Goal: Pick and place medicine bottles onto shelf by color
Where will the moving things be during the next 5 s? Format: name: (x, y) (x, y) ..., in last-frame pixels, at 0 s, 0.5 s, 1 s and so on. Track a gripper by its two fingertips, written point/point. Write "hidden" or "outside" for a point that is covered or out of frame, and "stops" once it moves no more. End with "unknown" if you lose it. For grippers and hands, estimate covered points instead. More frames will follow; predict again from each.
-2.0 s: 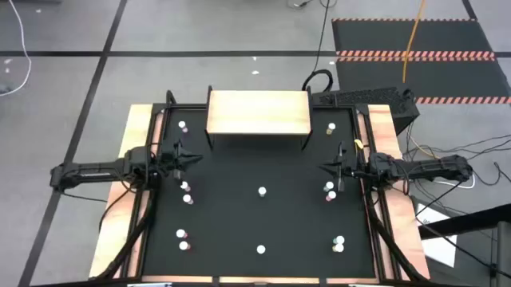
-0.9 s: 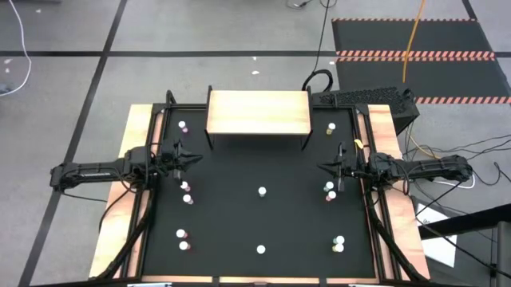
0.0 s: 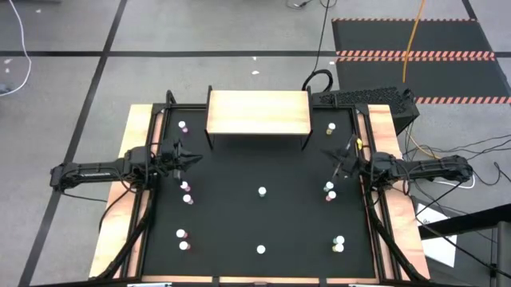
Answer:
left gripper: (202, 156)/(202, 158) (200, 151)/(200, 153) (196, 143)/(197, 144) (177, 115)/(179, 117) (177, 117)/(185, 122) (177, 119)/(189, 125) (177, 122)/(190, 127) (177, 123)/(191, 128) stops
right gripper: (322, 150)/(321, 151) (325, 151)/(324, 152) (343, 128)/(341, 130) (339, 128)/(338, 129) (328, 124)/(326, 126) (319, 120)/(317, 123) (319, 117)/(317, 120) stops

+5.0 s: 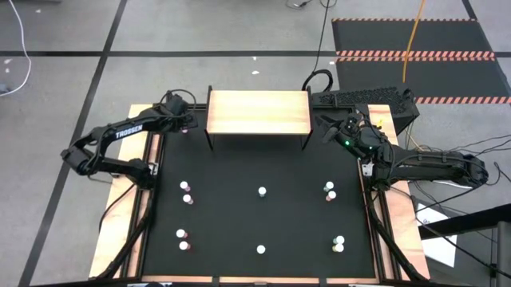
pink bottle with white cap: (183, 128) hidden hidden hidden hidden hidden hidden hidden (224, 92) stops
left gripper: (180, 126)/(188, 129) (175, 110)/(183, 113) (175, 92)/(183, 95) (195, 72)/(203, 76) (216, 79)/(224, 83) (219, 85)/(227, 89) (218, 86)/(226, 90) (220, 88)/(228, 92) (220, 90)/(228, 94) (218, 90)/(229, 95) (207, 86)/(220, 93)

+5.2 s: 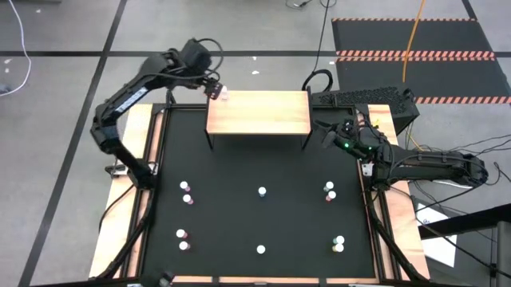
left gripper: (201, 84)/(214, 92) (191, 98)/(200, 110) (190, 141)/(192, 155) (190, 154)/(189, 168) (189, 167)/(186, 180) (189, 180)/(183, 193) (189, 181)/(183, 192) (188, 183)/(184, 191) (189, 181)/(185, 189) (195, 163)/(191, 171) (206, 137)/(201, 144)
right gripper: (315, 120)/(312, 124) (311, 123)/(308, 129) (310, 128)/(307, 133) (310, 129)/(307, 135) (309, 131)/(307, 136) stops

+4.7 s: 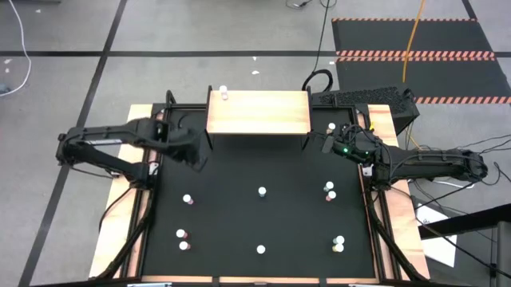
left gripper: (197, 153)/(193, 161) (211, 125)/(208, 132) (216, 105)/(220, 110) (218, 95)/(226, 100) (219, 95)/(227, 99) (220, 97)/(227, 102) (220, 98)/(228, 102) (220, 97)/(228, 102) (219, 97)/(229, 104) (218, 95)/(230, 104) (215, 94)/(227, 103)

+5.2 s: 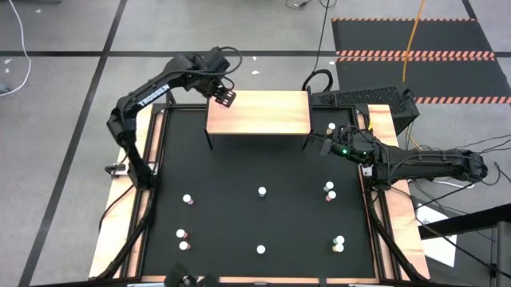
left gripper: (213, 93)/(225, 102) (202, 116)/(212, 127) (189, 161)/(191, 175) (189, 179)/(184, 191) (189, 197)/(178, 207) (193, 195)/(182, 205) stops
right gripper: (307, 134)/(305, 140) (307, 134)/(305, 140) (308, 138)/(307, 143) (305, 142)/(303, 147) (301, 147)/(299, 151) (301, 147)/(299, 151) (301, 147)/(299, 151) (301, 147)/(299, 152) (301, 147)/(299, 152) (301, 148)/(299, 153) (300, 152)/(298, 157)

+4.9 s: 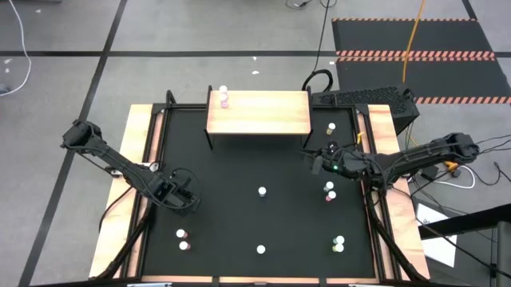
blue bottle with white cap: (262, 192) (262, 192) (262, 192) (262, 192) (262, 192) hidden hidden hidden hidden hidden (254, 140)
left gripper: (194, 195)/(183, 205) (195, 196)/(185, 206) (197, 197)/(186, 207) (199, 199)/(188, 209) (236, 185)/(224, 194) (257, 184)/(252, 197) (264, 185)/(262, 199) (262, 178)/(260, 191) (260, 162)/(257, 173) (257, 146)/(254, 155) (255, 136)/(252, 144)
right gripper: (300, 150)/(299, 155) (298, 159)/(296, 165) (295, 168)/(292, 177) (283, 176)/(282, 187) (288, 168)/(285, 178) (299, 161)/(295, 171) (304, 159)/(299, 168) (304, 158)/(299, 168) (304, 156)/(299, 166) stops

